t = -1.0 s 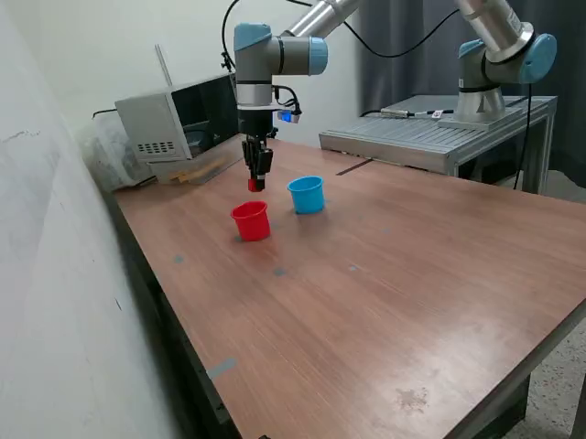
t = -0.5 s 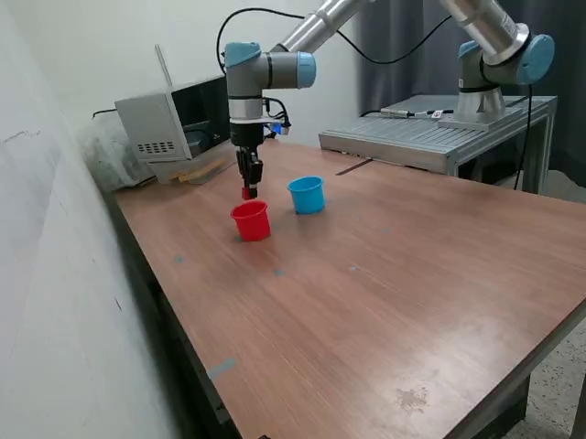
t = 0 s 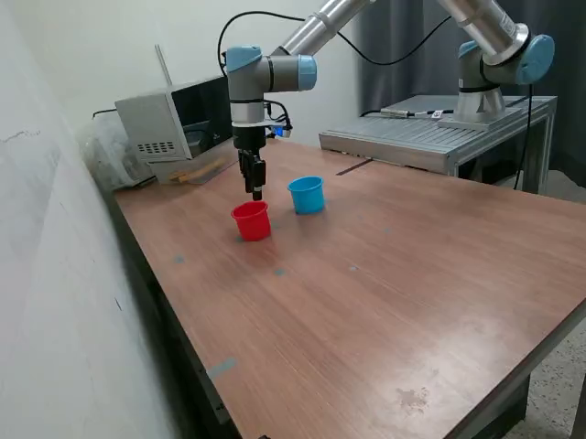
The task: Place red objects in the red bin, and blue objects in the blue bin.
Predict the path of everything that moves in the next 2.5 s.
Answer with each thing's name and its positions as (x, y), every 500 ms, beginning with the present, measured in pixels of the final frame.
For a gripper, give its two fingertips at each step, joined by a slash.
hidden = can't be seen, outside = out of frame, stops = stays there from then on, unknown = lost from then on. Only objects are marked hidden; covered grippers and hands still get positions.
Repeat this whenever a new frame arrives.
gripper: (254, 198)/(254, 198) (265, 162)/(279, 170) (344, 65)/(368, 65) (427, 6)/(464, 0) (460, 6)/(499, 0) (459, 6)/(497, 1)

